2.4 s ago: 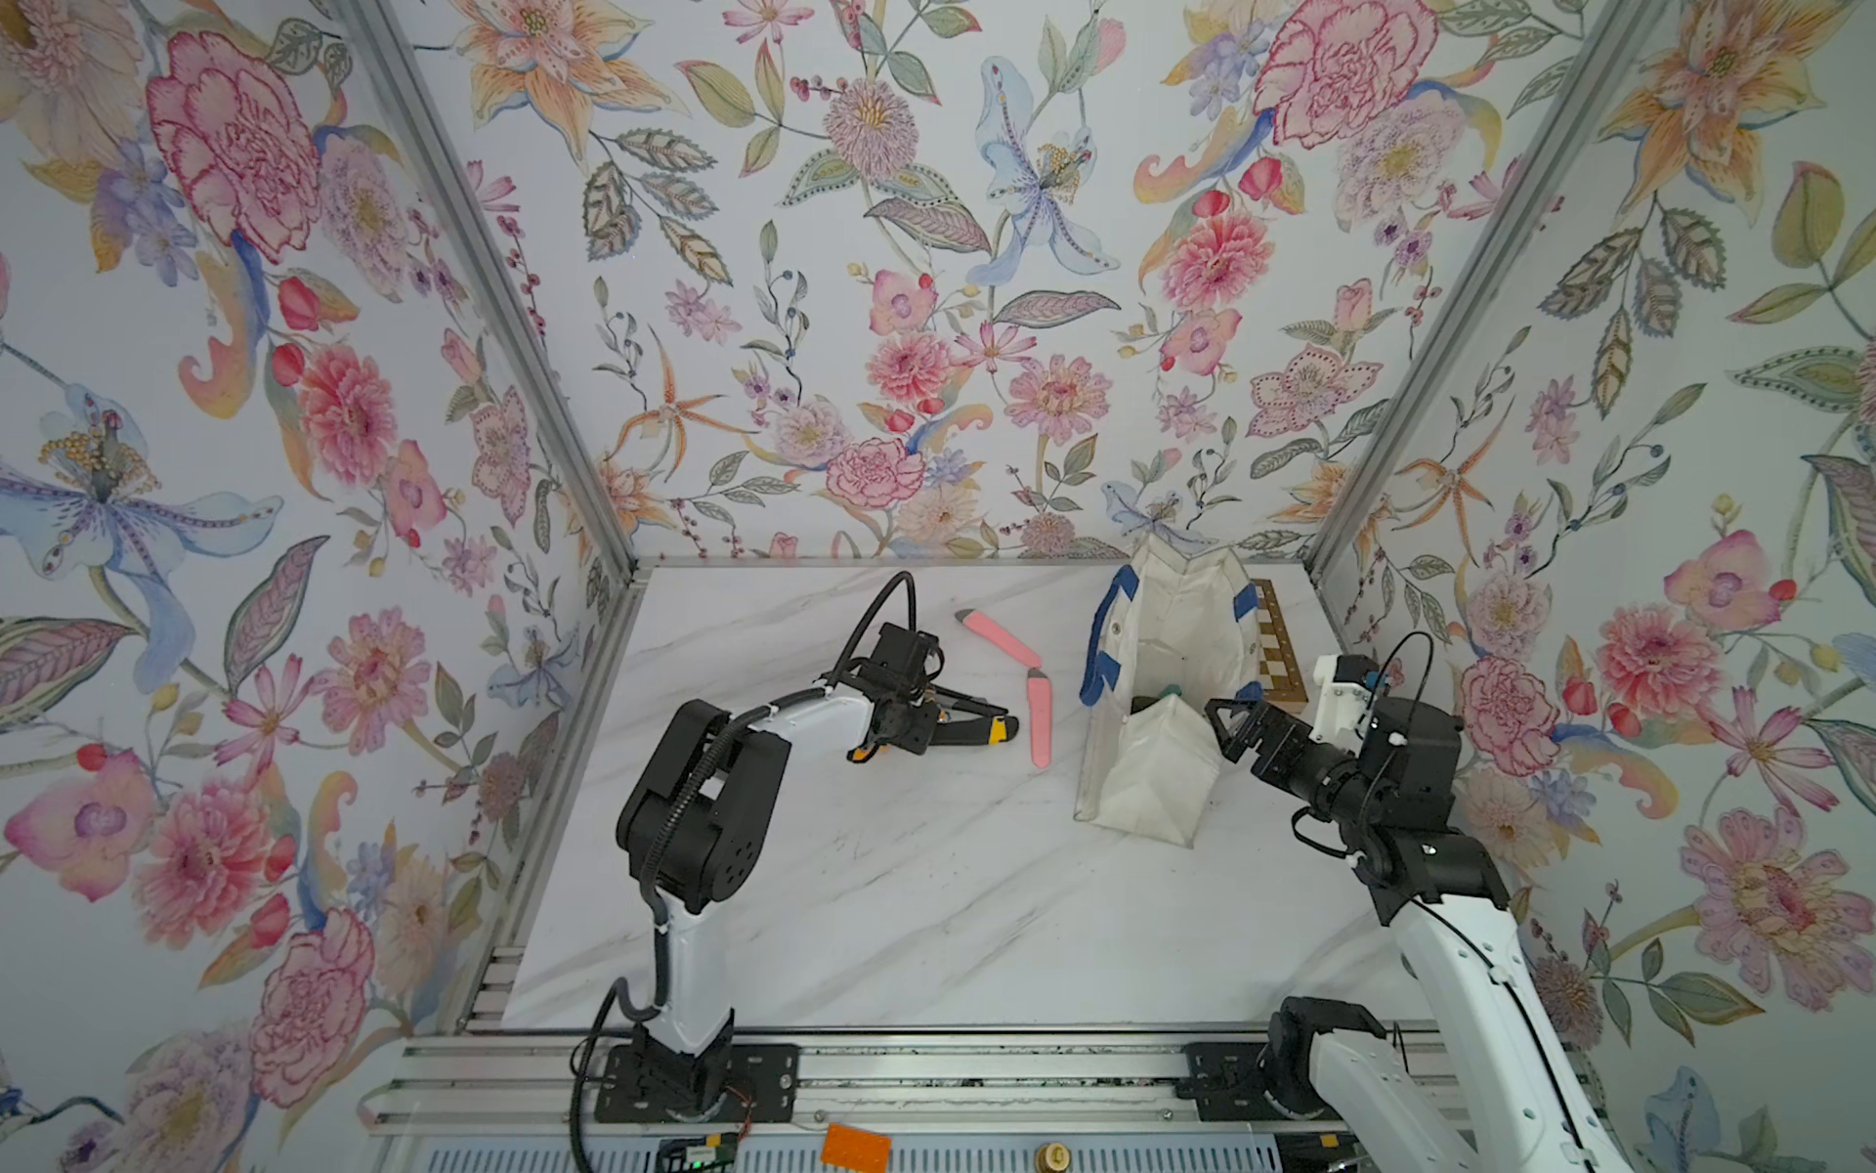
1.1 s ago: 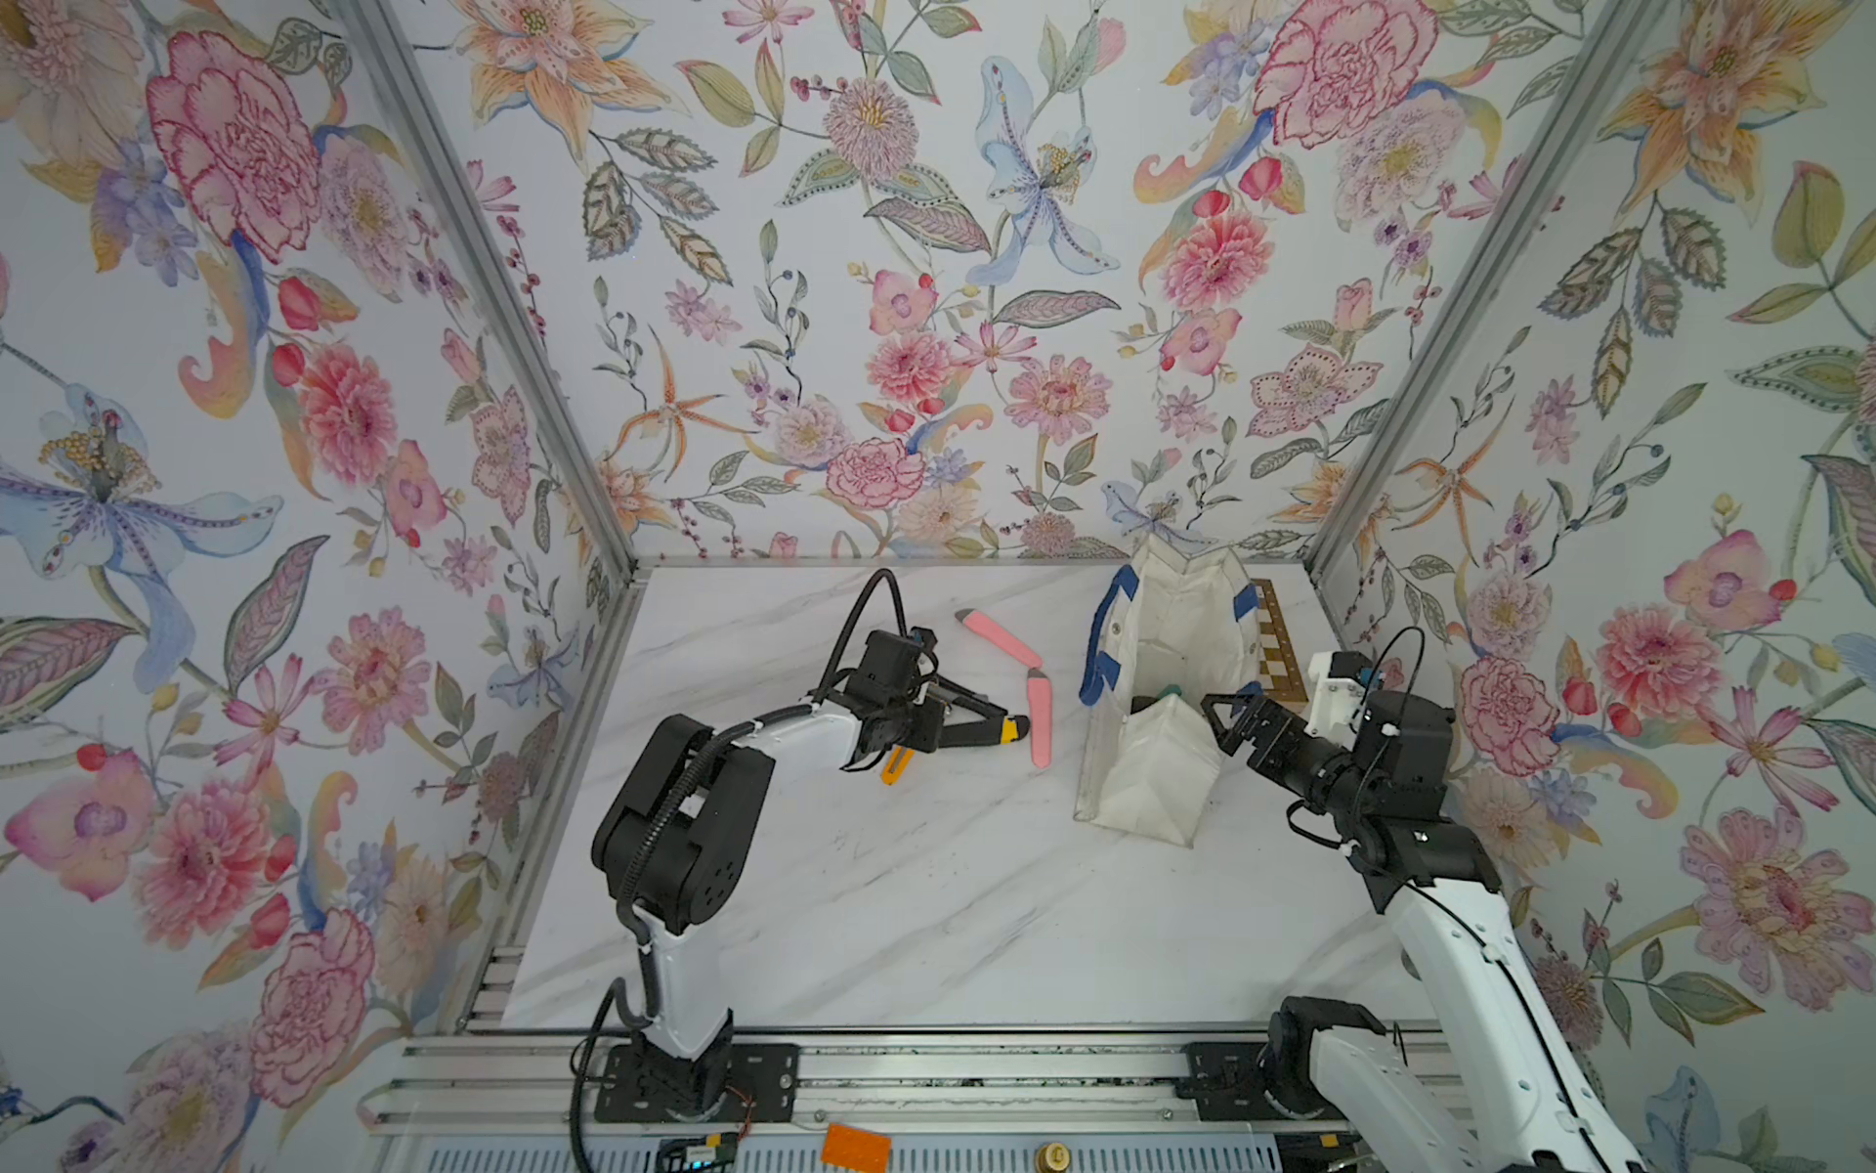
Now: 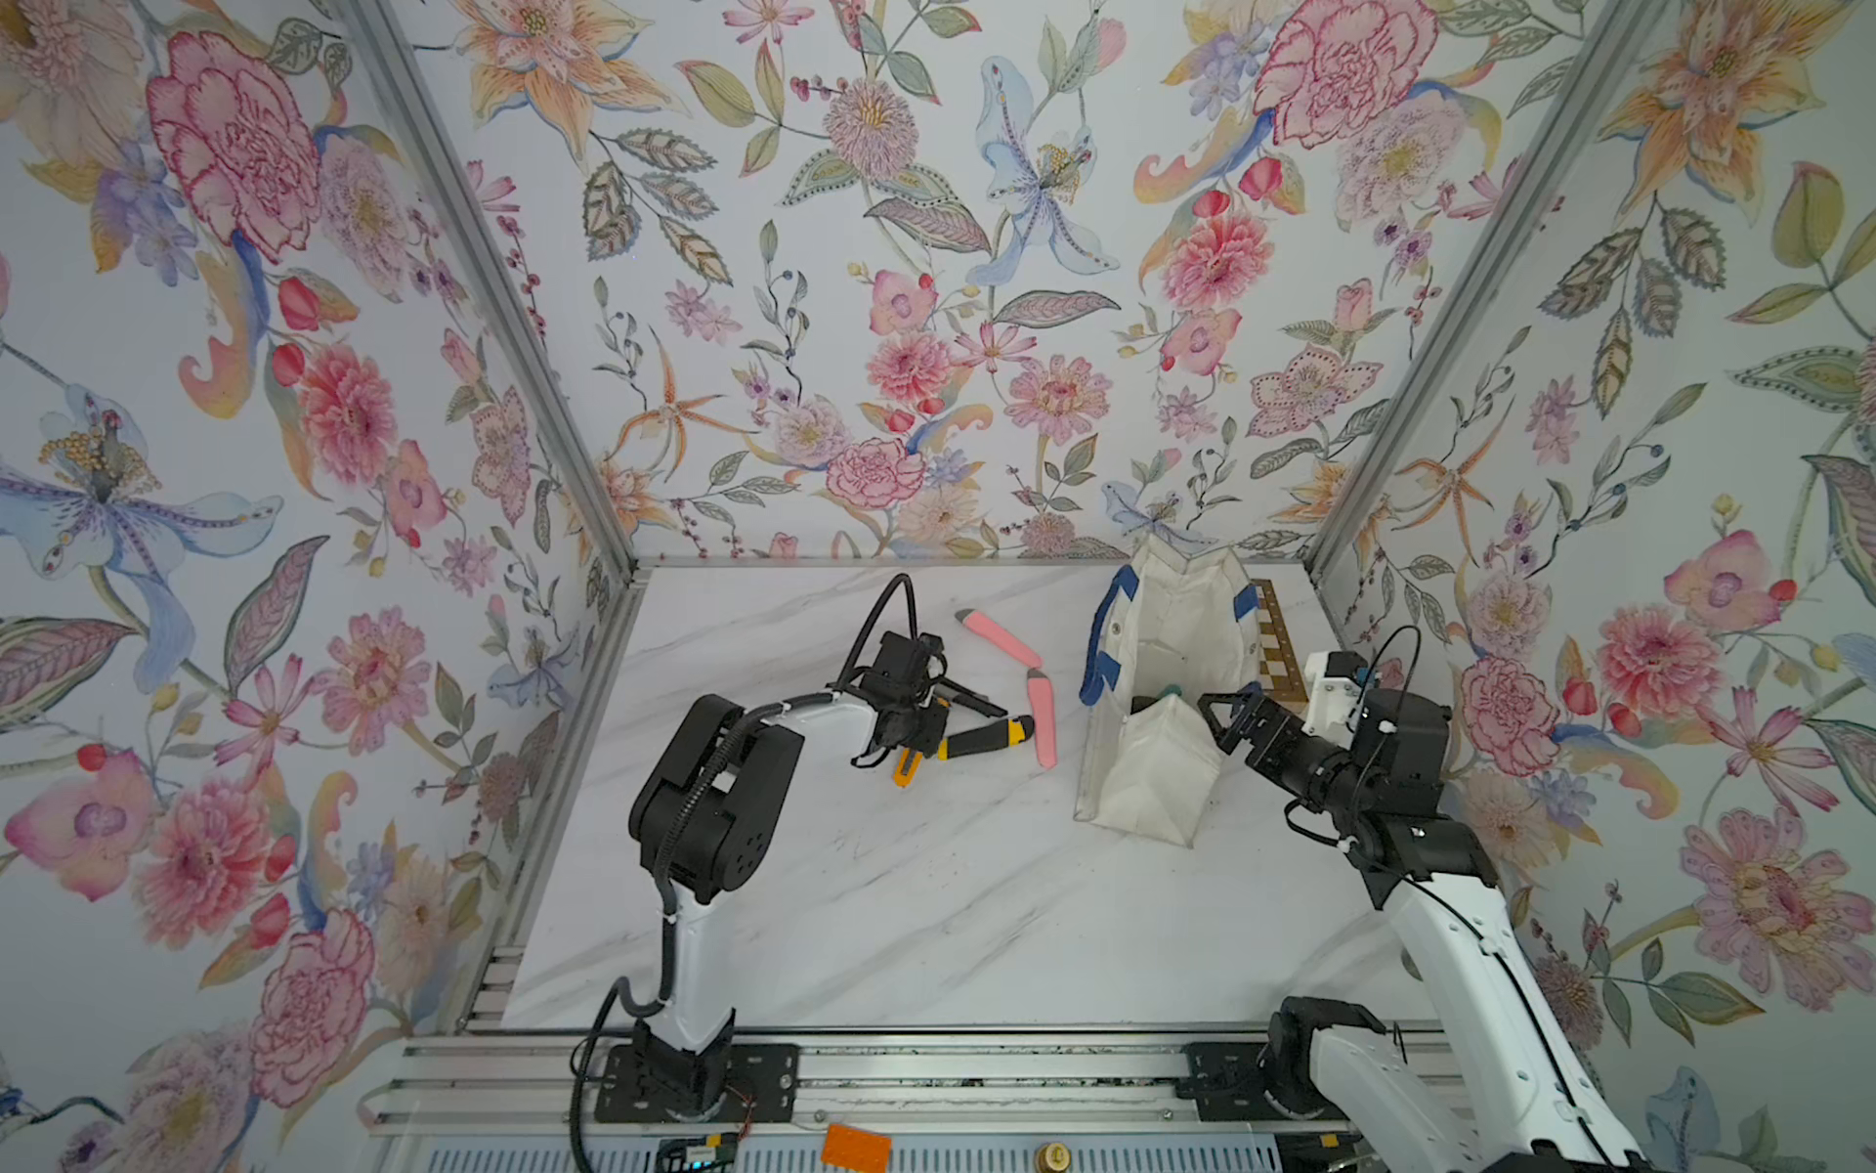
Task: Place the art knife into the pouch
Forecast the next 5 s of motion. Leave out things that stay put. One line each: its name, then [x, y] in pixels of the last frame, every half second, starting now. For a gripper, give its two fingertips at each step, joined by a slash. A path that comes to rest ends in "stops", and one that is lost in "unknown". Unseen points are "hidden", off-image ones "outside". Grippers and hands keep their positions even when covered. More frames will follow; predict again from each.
orange art knife: [920, 748] [965, 713] [1020, 691] [1029, 692] [1029, 692] [1029, 692] [1029, 690] [1028, 690] [1035, 637] [1106, 597] [1165, 613]
pink art knife: [1044, 718] [1044, 718] [1044, 718] [1044, 718] [1044, 718] [1044, 718] [1026, 759] [1013, 787] stops
robot's left gripper: [919, 719]/[938, 725] [955, 648]/[973, 653] [1074, 583]/[1082, 587] [1002, 633]/[1051, 660] [1012, 642]/[1060, 681] [1018, 661]/[1050, 687] [1033, 676]/[1043, 684] [1035, 679]/[1043, 684] [1032, 638]/[1040, 643] [1125, 594]/[1135, 600] [1165, 607]/[1174, 613]

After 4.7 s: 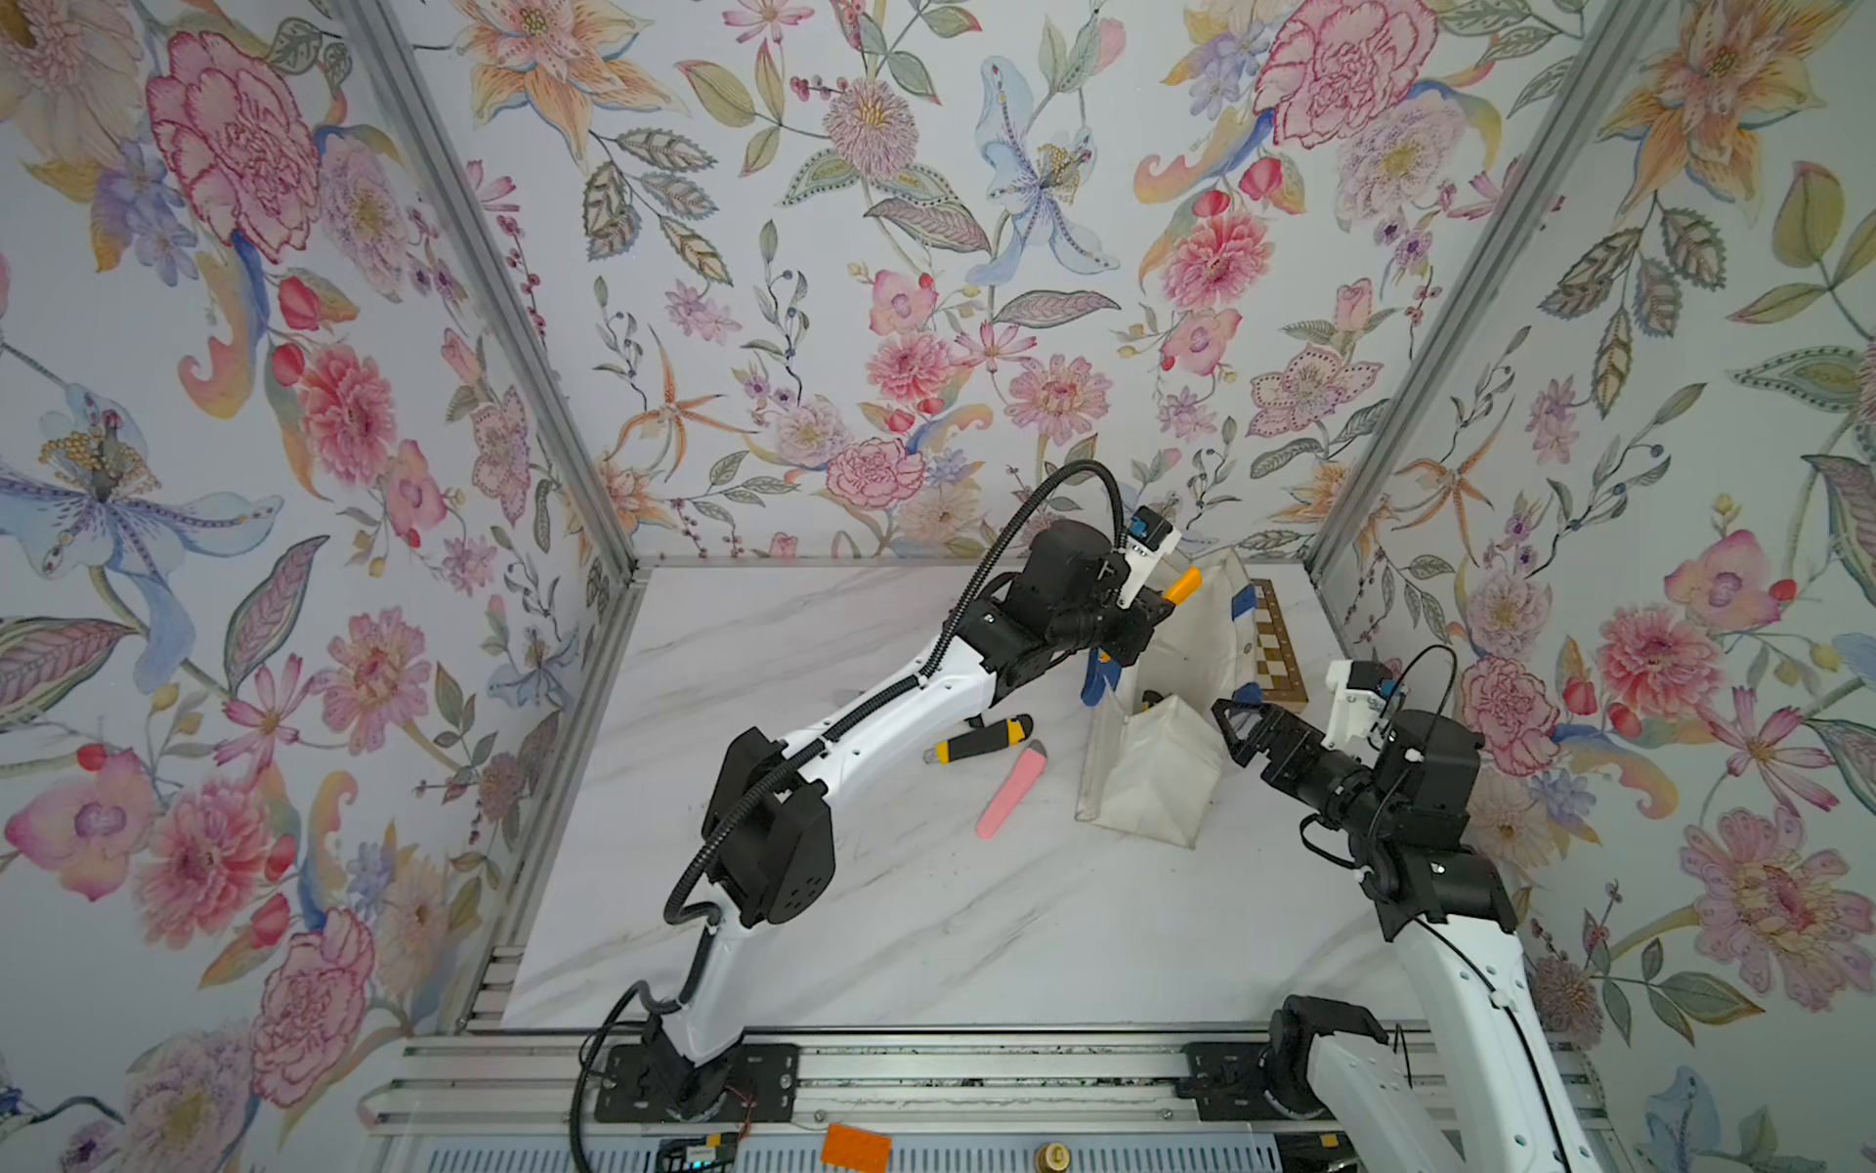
orange art knife: [1161, 604] [1162, 644] [1149, 721] hidden hidden hidden hidden hidden hidden hidden hidden
pink art knife: [1011, 789] [1011, 789] [1011, 789] [1011, 789] [1011, 789] [1011, 789] [1009, 787] [1007, 786] [1005, 785] [995, 778] [1035, 676]
robot's left gripper: [1160, 599]/[1169, 606] [1165, 611]/[1175, 618] [1120, 590]/[1183, 632] [1040, 604]/[1089, 635] [994, 676]/[1033, 696] [1006, 740]/[1031, 752] [1019, 751]/[1044, 763] [1031, 747]/[1046, 755] [1027, 756]/[1043, 765] [1012, 756]/[1021, 762] [1076, 606]/[1086, 612]

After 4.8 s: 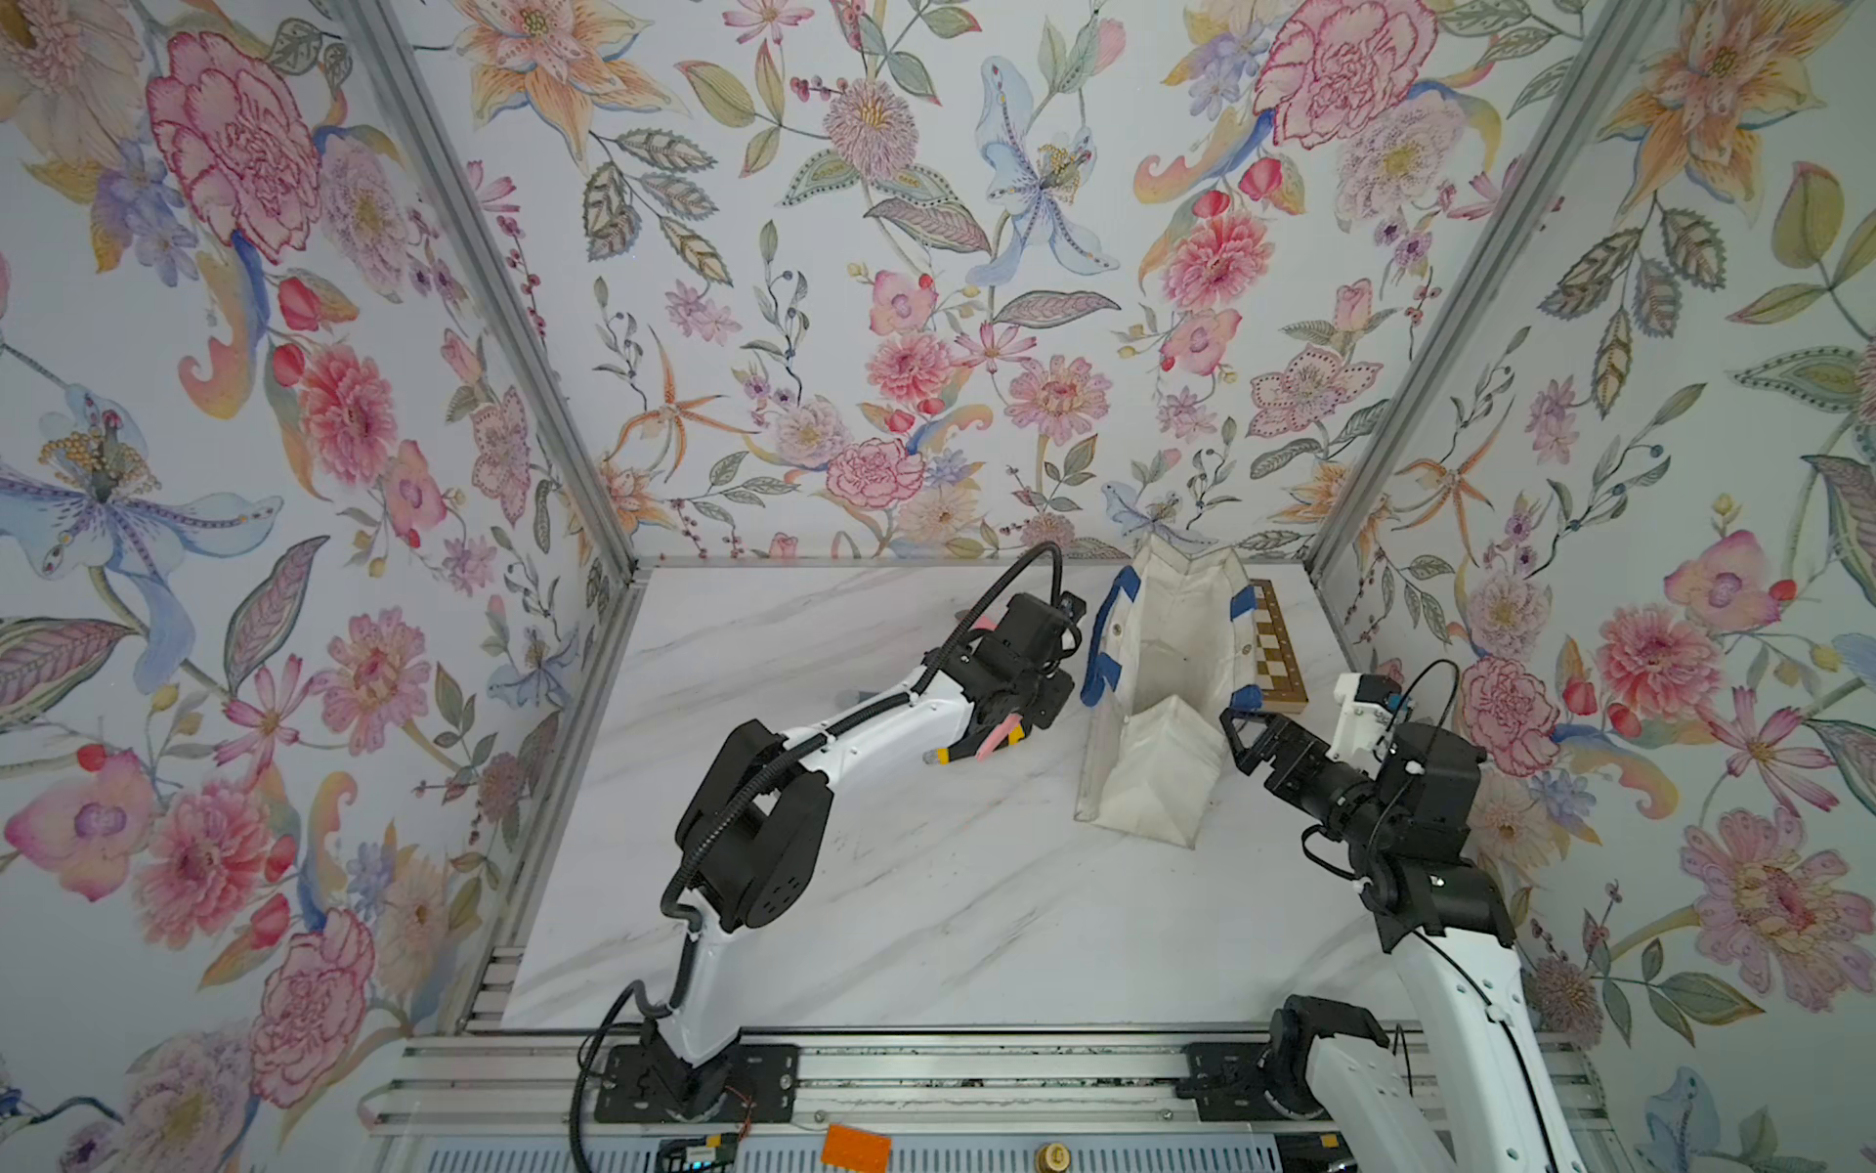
pink art knife: [1014, 716] [1058, 630] [1110, 628] [1137, 630] [1157, 630] [1169, 629] [1176, 660] hidden hidden hidden hidden
robot's left gripper: [1044, 677]/[1053, 683] [1108, 580]/[1119, 587] [1165, 579]/[1174, 586] [1199, 587]/[1208, 593] [1209, 579]/[1218, 584] [1216, 573]/[1225, 579] [1188, 580]/[1236, 611] [1116, 573]/[1181, 612] [1134, 614]/[1150, 624] [1109, 666]/[1111, 667] [1080, 645]/[1121, 672]
robot's right gripper: [1225, 713]/[1274, 744] [1228, 710]/[1278, 743] [1228, 708]/[1277, 741] [1229, 708]/[1277, 740] [1227, 711]/[1275, 743] [1226, 712]/[1274, 744] [1226, 712]/[1274, 744] [1225, 713]/[1273, 744] [1225, 713]/[1273, 745] [1227, 708]/[1277, 740] [1155, 700]/[1219, 709]

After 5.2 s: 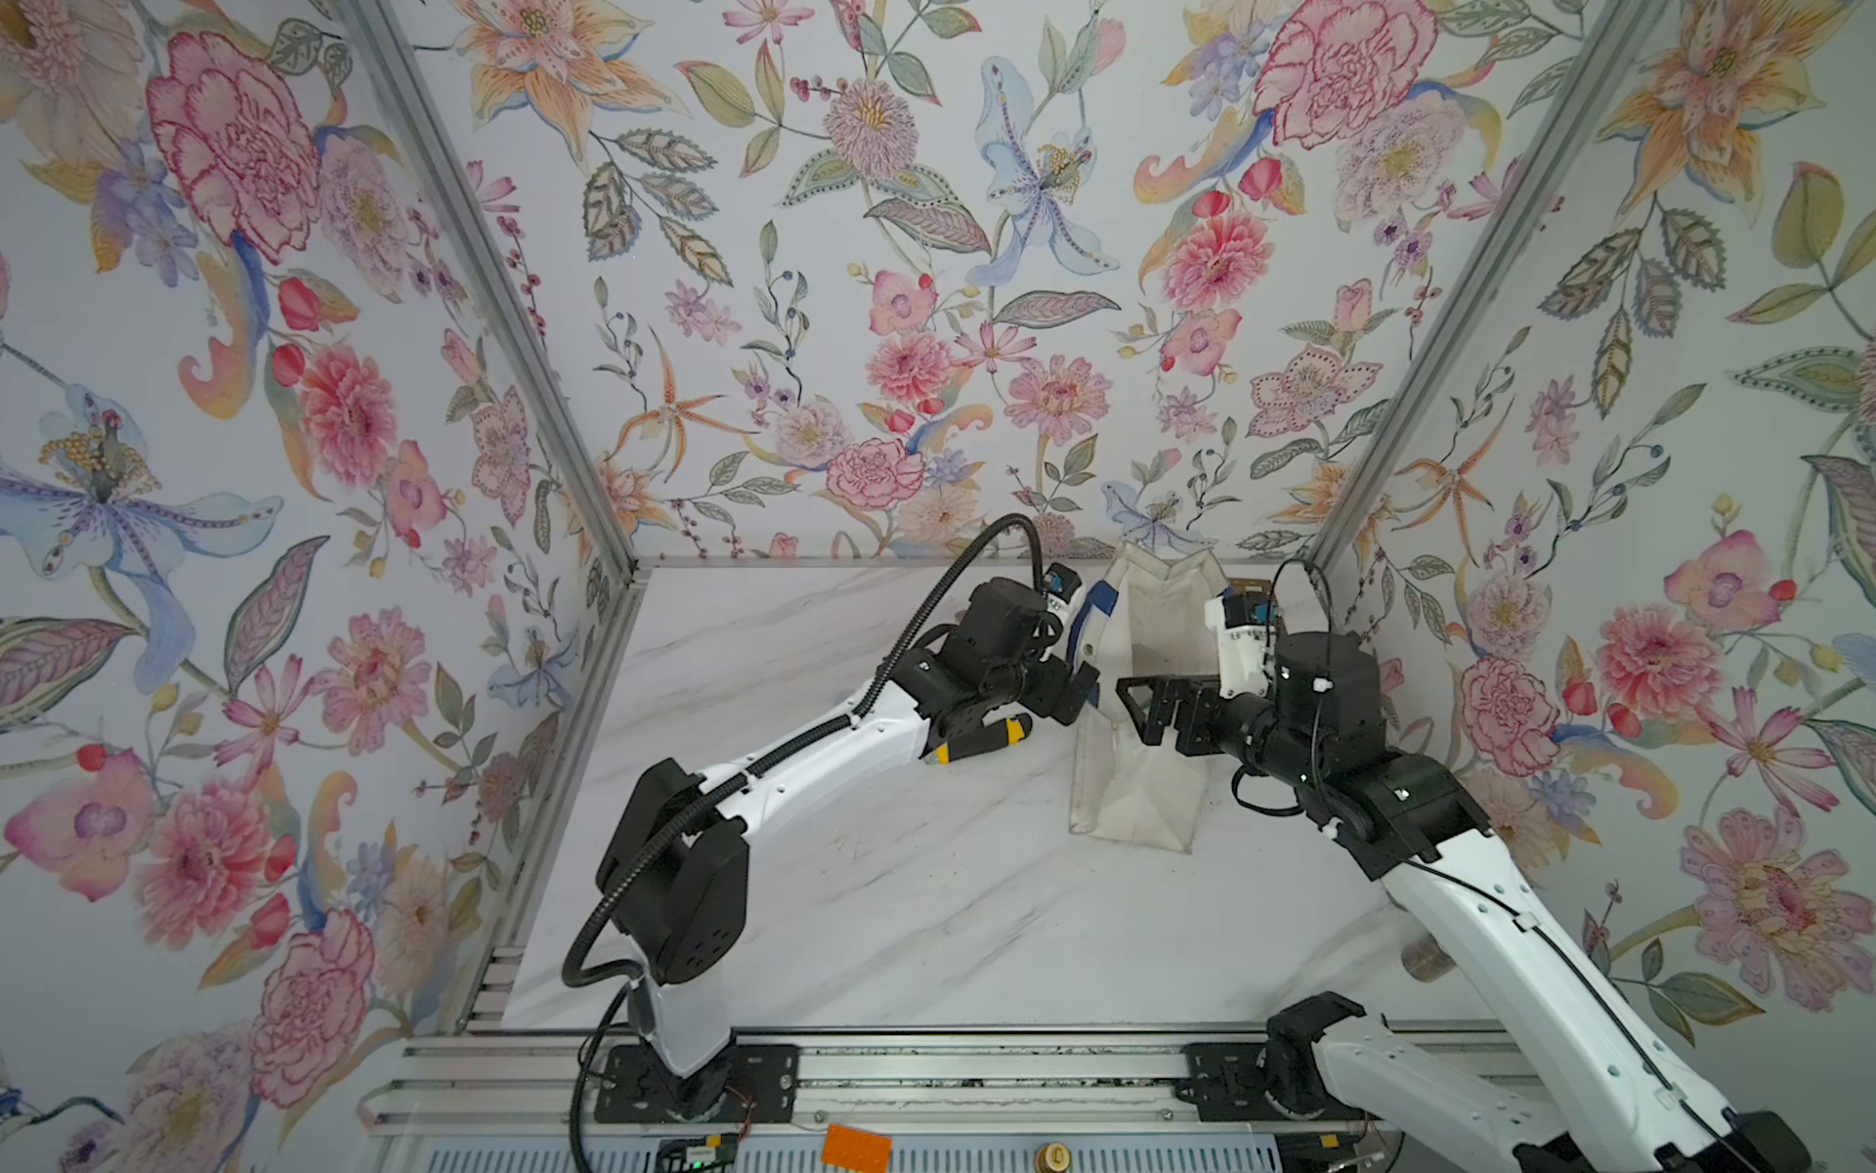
robot's left gripper: [1027, 634]/[1093, 673] [865, 668]/[937, 685] [808, 708]/[882, 715] [801, 710]/[875, 716] [818, 711]/[890, 717] [823, 711]/[894, 718] [824, 713]/[894, 721] [834, 724]/[902, 732] stops
robot's right gripper: [1120, 685]/[1188, 683] [1003, 670]/[1072, 651] [938, 699]/[994, 667] [969, 750]/[1003, 699] [988, 770]/[1005, 728] [987, 764]/[1004, 722] [989, 752]/[1003, 706] [995, 745]/[1010, 703] [991, 763]/[1002, 728] [981, 794]/[991, 768] [974, 783]/[987, 764]

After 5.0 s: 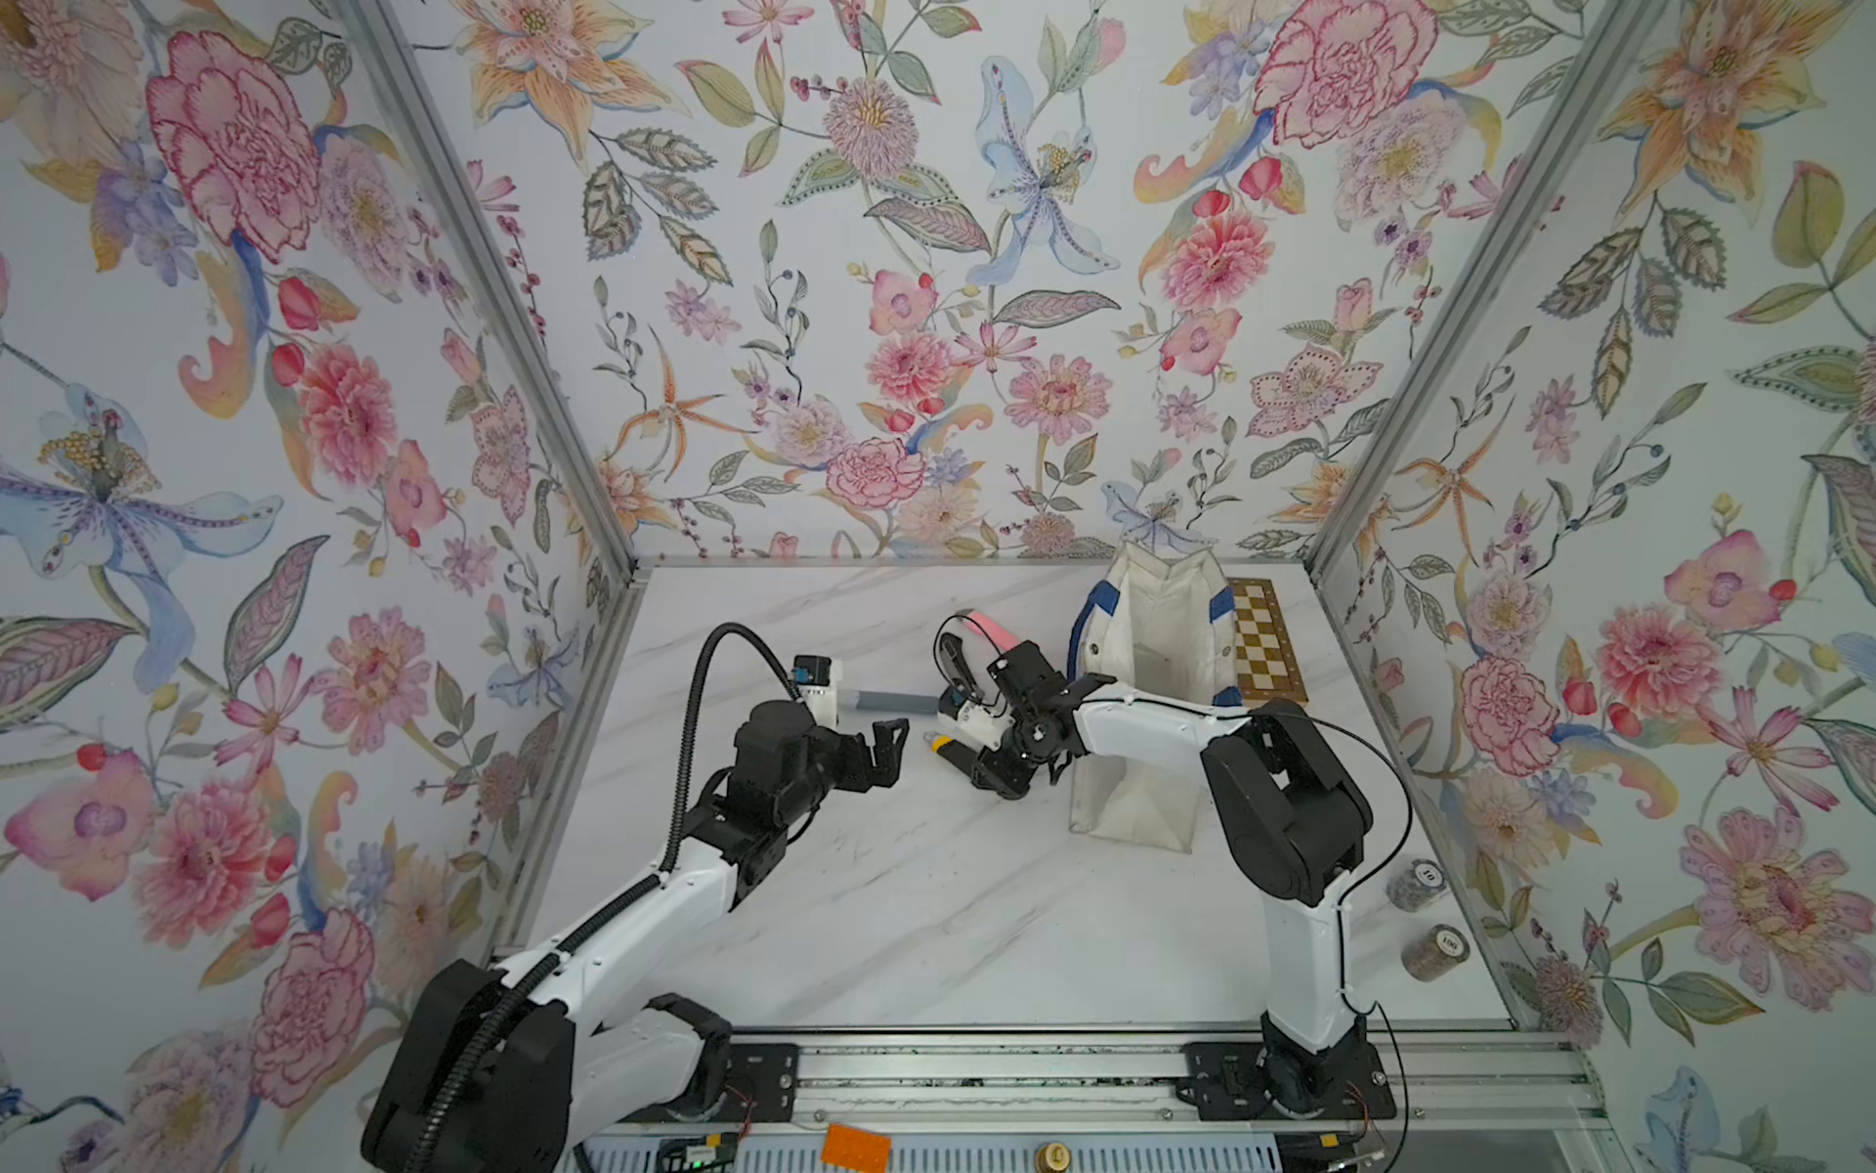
black and yellow art knife: [973, 762] [958, 713] [1039, 592] [1152, 605] hidden hidden hidden hidden hidden hidden hidden
robot's left gripper: [839, 720]/[906, 725] [838, 721]/[905, 728] [843, 725]/[909, 732] [859, 714]/[924, 722] [869, 677]/[935, 679] [862, 677]/[915, 666] [845, 697]/[893, 679] [841, 702]/[887, 684] [851, 685]/[884, 674] [863, 670]/[887, 666] [870, 668]/[883, 667]
robot's right gripper: [974, 783]/[987, 764] [951, 739]/[968, 722] [1016, 606]/[1038, 598] [1154, 605]/[1180, 608] [1113, 632]/[1179, 633] [1096, 665]/[1163, 639] [1112, 726]/[1180, 704] [1109, 727]/[1177, 706] [1125, 717]/[1195, 700] [1137, 711]/[1207, 699] [1142, 709]/[1211, 698]

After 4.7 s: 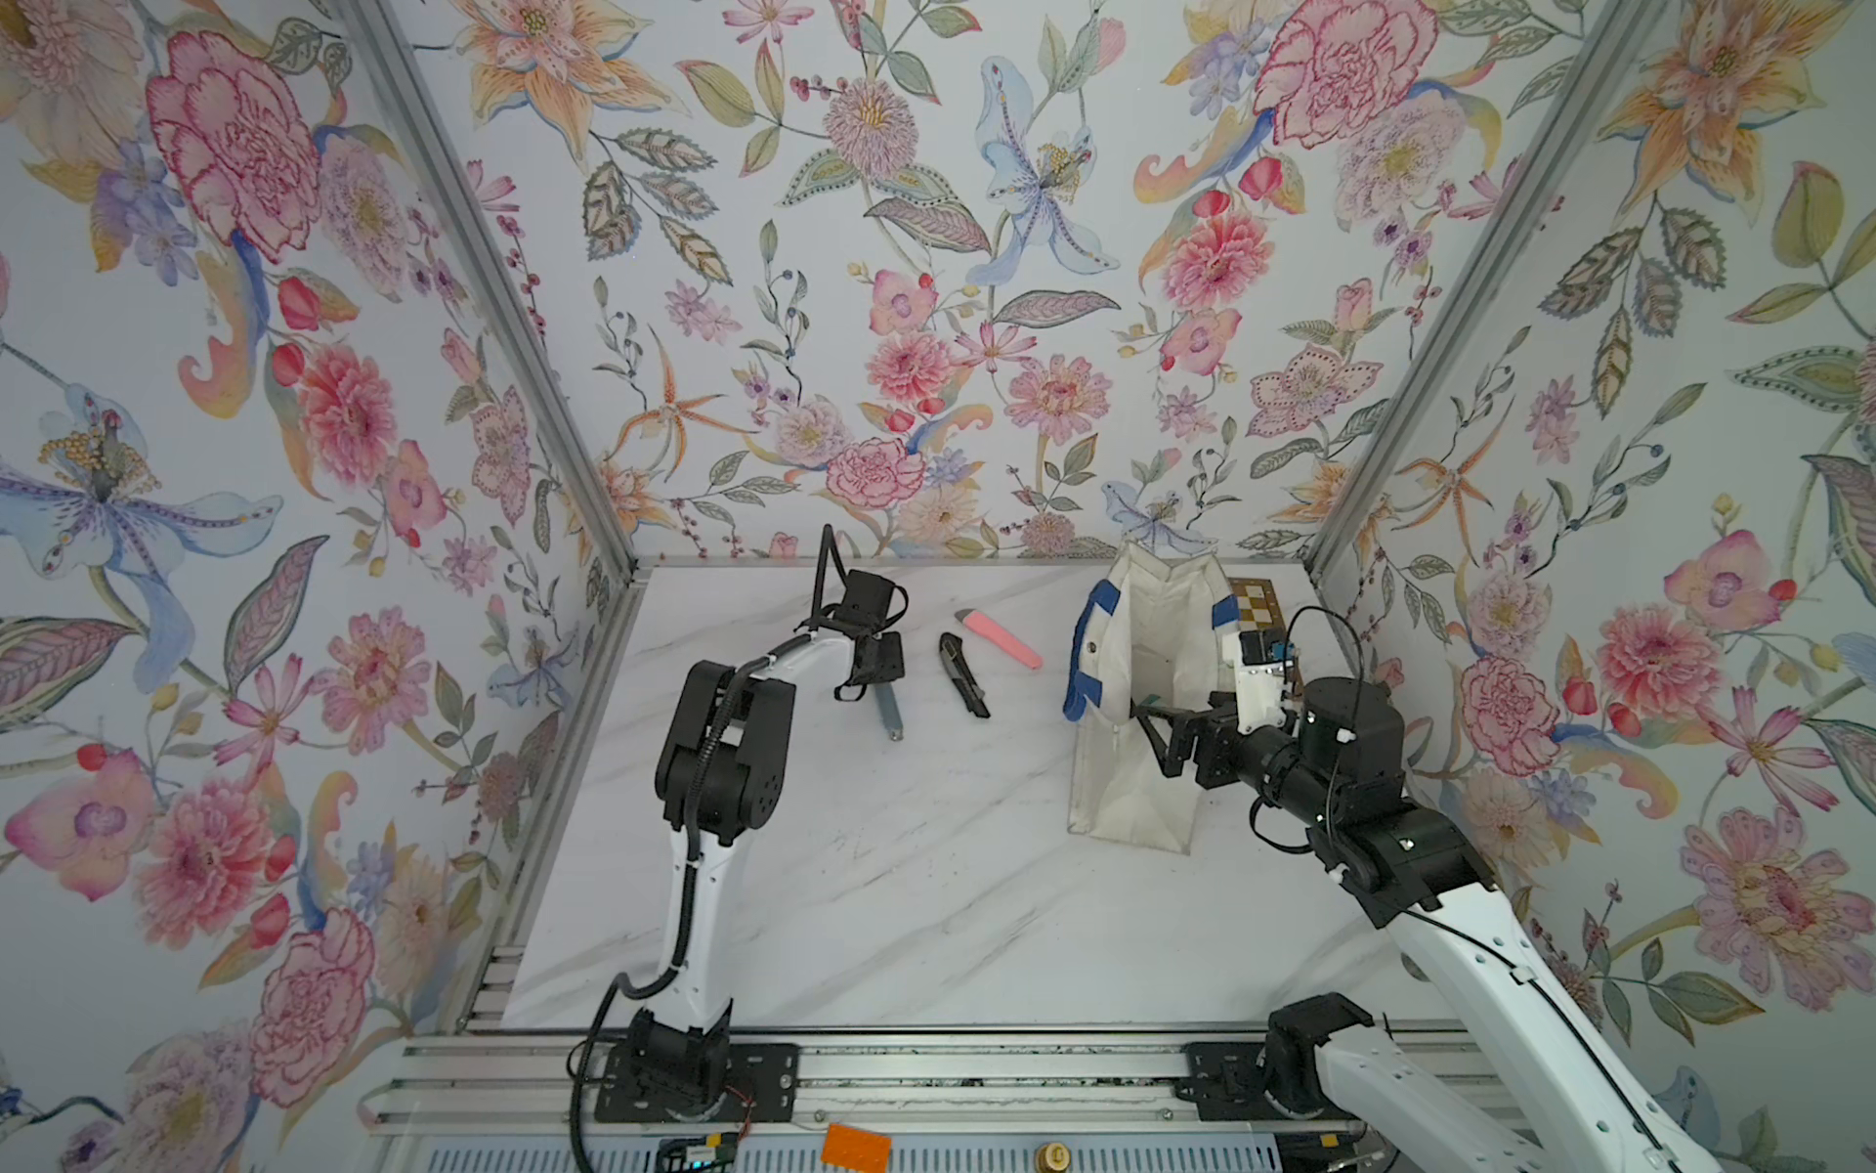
grey-blue art knife: [885, 698] [877, 700] [893, 678] [1005, 628] [1113, 601] [1134, 636] hidden hidden hidden hidden hidden
robot's left gripper: [867, 667]/[886, 664] [871, 668]/[883, 667] [884, 661]/[895, 661] [1075, 538]/[1088, 542] [1148, 531]/[1160, 535] [1167, 579]/[1178, 582] [1120, 570]/[1185, 595] [934, 564]/[1004, 576] [833, 672]/[902, 672] [806, 705]/[872, 698] [811, 707]/[875, 700]
robot's right gripper: [1140, 710]/[1209, 698] [1143, 709]/[1211, 698] [1137, 708]/[1202, 696] [1189, 699]/[1265, 705] [1194, 707]/[1269, 719] [1181, 713]/[1253, 723] [1171, 696]/[1240, 700] [1088, 667]/[1160, 652] [966, 649]/[1024, 628] [923, 648]/[957, 639] [937, 658]/[968, 649]

